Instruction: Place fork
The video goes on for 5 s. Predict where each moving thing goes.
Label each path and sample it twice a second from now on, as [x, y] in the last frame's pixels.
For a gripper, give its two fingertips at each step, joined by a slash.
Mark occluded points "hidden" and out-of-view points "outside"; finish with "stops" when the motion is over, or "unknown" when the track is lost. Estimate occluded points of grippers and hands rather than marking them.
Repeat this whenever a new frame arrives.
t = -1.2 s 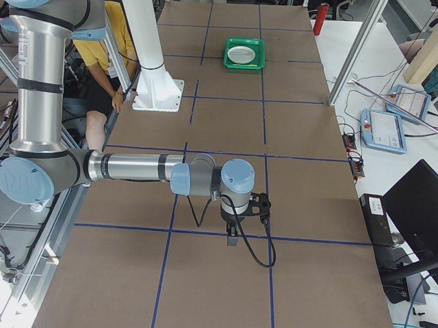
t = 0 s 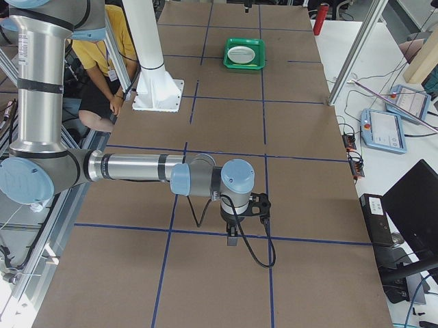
pale plastic fork: [241, 53] [241, 53] [241, 53] [241, 53] [241, 53] [241, 53] [241, 49] [241, 44] [242, 42] stops
right gripper: [247, 13]/[247, 11] [243, 30]/[243, 28] [243, 39]/[243, 37] [244, 47]/[244, 45] [244, 53]/[244, 51] [242, 55]/[242, 53] [243, 50]/[243, 49] [243, 46]/[243, 44] [244, 44]/[244, 42] [246, 45]/[246, 43] [249, 42]/[249, 40]

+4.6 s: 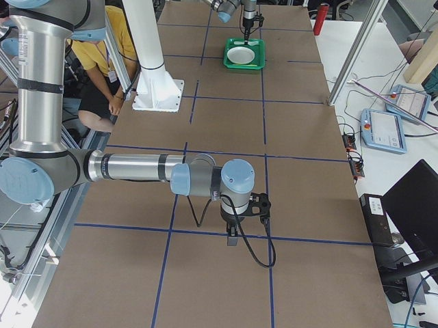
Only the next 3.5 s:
right gripper: [246, 45]/[246, 43] [250, 41]/[250, 38] [253, 38]/[253, 36] outside outside outside outside outside

